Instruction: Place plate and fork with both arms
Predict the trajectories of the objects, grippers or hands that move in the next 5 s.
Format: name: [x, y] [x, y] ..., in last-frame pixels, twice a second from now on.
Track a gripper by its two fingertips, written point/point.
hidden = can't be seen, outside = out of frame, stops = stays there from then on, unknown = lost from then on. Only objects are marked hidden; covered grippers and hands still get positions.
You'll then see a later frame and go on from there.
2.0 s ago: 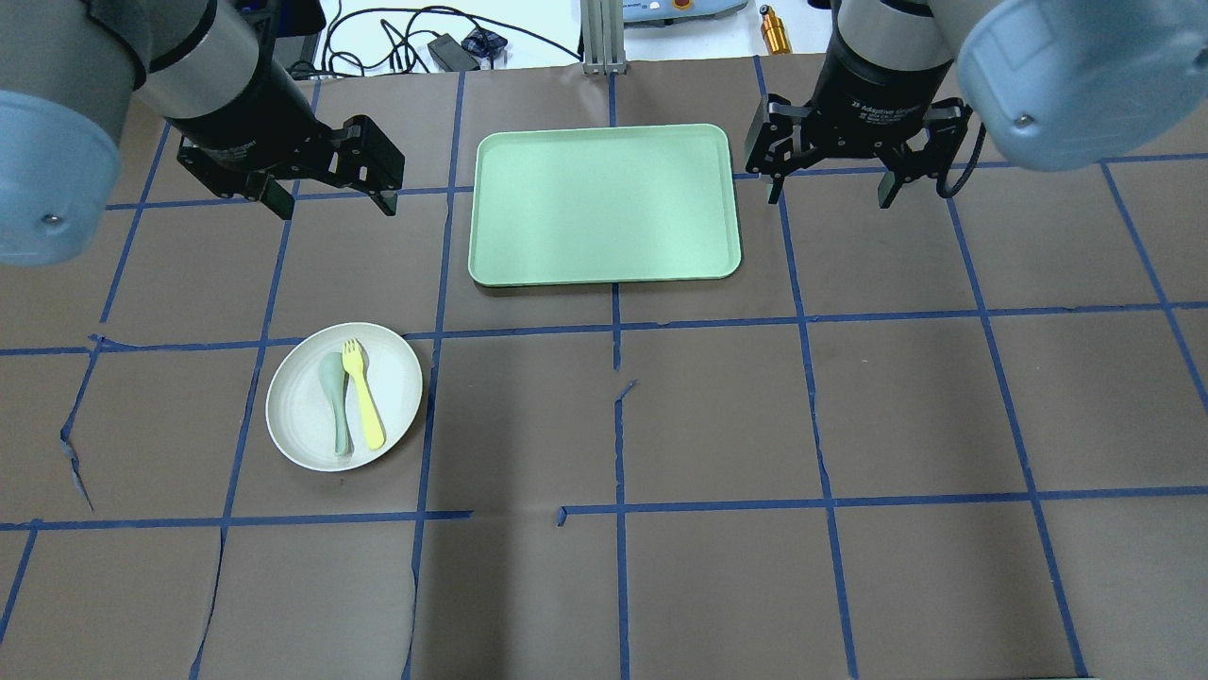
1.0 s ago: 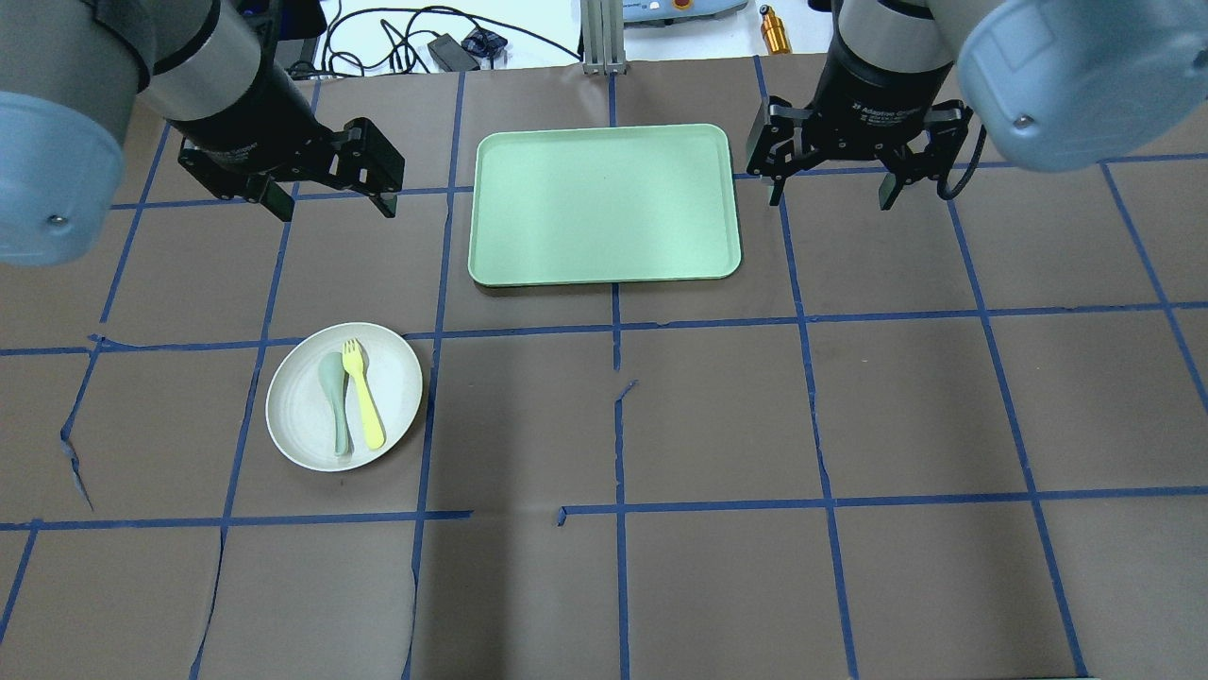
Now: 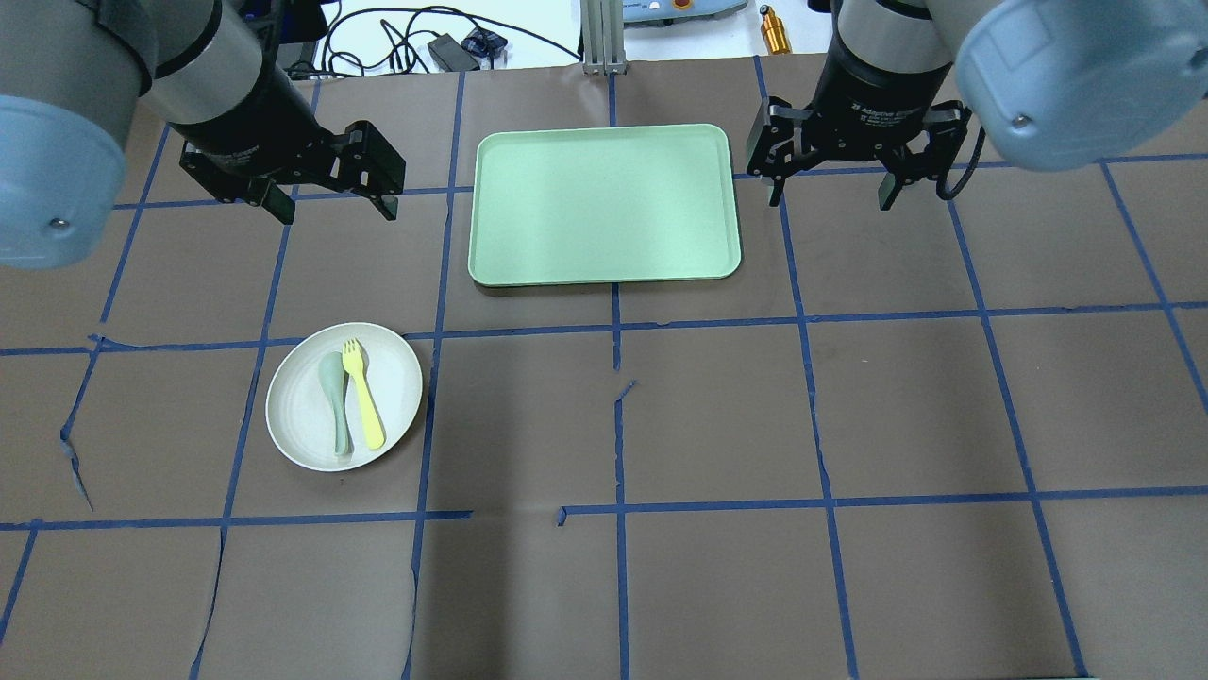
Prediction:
white round plate: [344, 397] [344, 397] [344, 397] [344, 397] [344, 397] [343, 391] [387, 340] [456, 263] [537, 215] [567, 192] [567, 188]
yellow fork: [362, 393] [362, 393] [362, 393] [362, 393] [362, 393] [362, 387] [403, 340] [469, 266] [547, 220] [574, 198] [574, 194]
pale green spoon: [336, 402] [336, 402] [336, 402] [336, 402] [336, 402] [335, 398] [374, 350] [441, 276] [521, 228] [551, 205] [551, 201]
robot's left gripper: [297, 216]/[391, 210] [287, 226]/[380, 220] [232, 311]/[308, 303] [238, 388]/[295, 377] [263, 406]/[294, 400] [279, 402]/[285, 401] [296, 361]/[299, 360] [372, 274]/[374, 273] [489, 201]/[491, 200] [509, 191]/[511, 191] [493, 189]/[495, 189]

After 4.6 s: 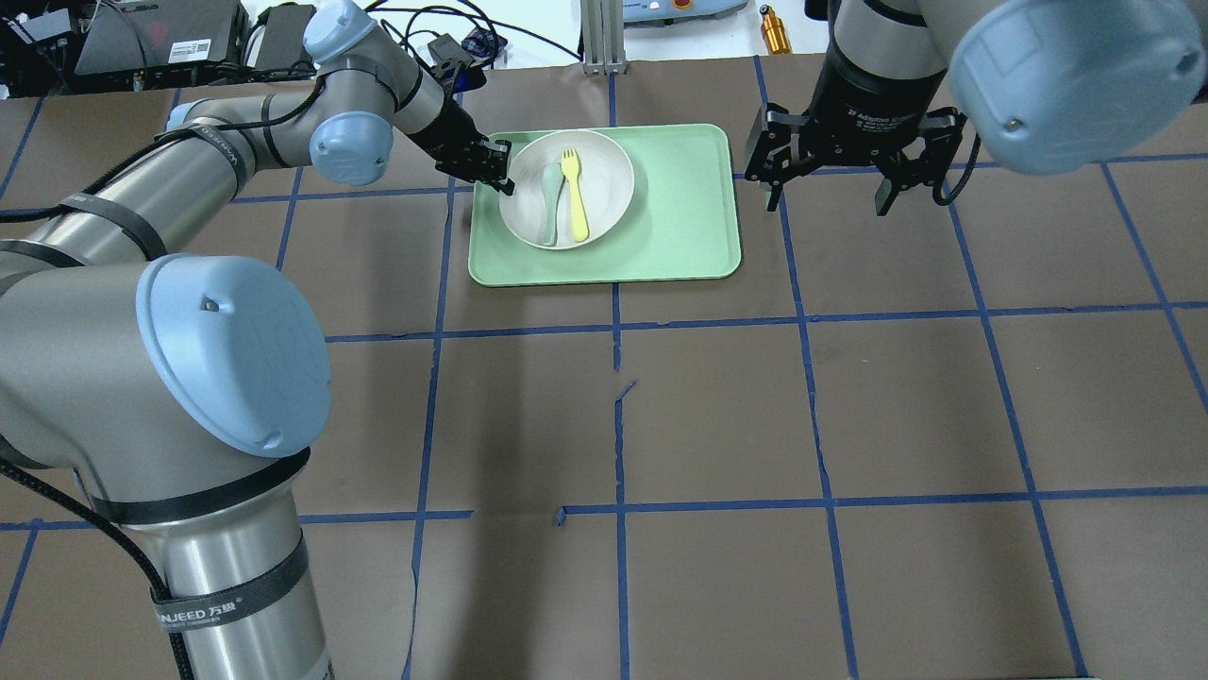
robot's left gripper: [507, 189]/[509, 189] [493, 189]/[495, 189] [503, 187]/[505, 187] [498, 182]/[515, 178] [423, 148]/[478, 141] [333, 130]/[416, 116] [335, 209]/[427, 197] [337, 221]/[428, 210] stops
robot's right gripper: [776, 202]/[876, 206] [776, 203]/[876, 206] [775, 203]/[875, 207] [775, 203]/[875, 207] [775, 203]/[875, 207] [777, 202]/[877, 205] [789, 191]/[890, 193] [753, 180]/[846, 185] [626, 154]/[698, 152] [577, 184]/[638, 182] [562, 202]/[608, 200]

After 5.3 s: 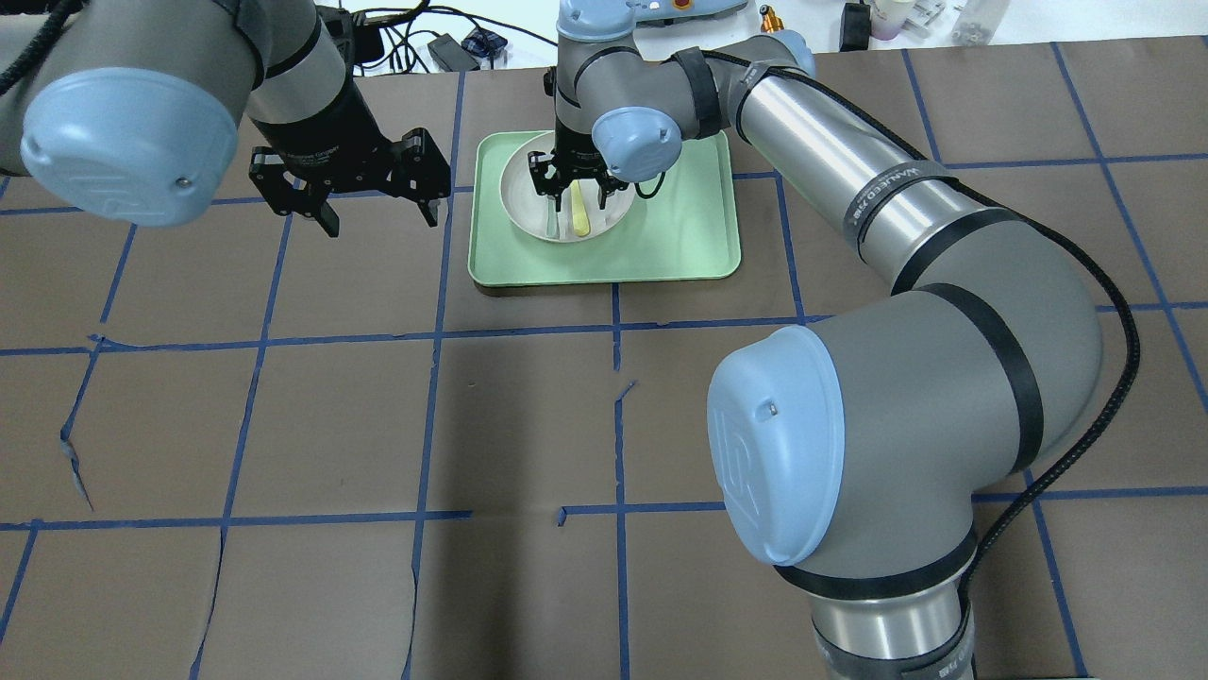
yellow fork: [576, 191] [577, 191] [579, 191] [584, 188] [592, 163] [661, 180] [662, 189] stops
robot's right gripper: [563, 204]/[604, 201] [572, 210]/[602, 208] [577, 214]/[599, 213] [580, 214]/[595, 213] [589, 187]/[605, 187] [659, 203]/[674, 204] [663, 212]/[683, 212] [673, 191]/[741, 189] [784, 197]/[872, 192] [820, 216]/[917, 208] [821, 223]/[919, 215]

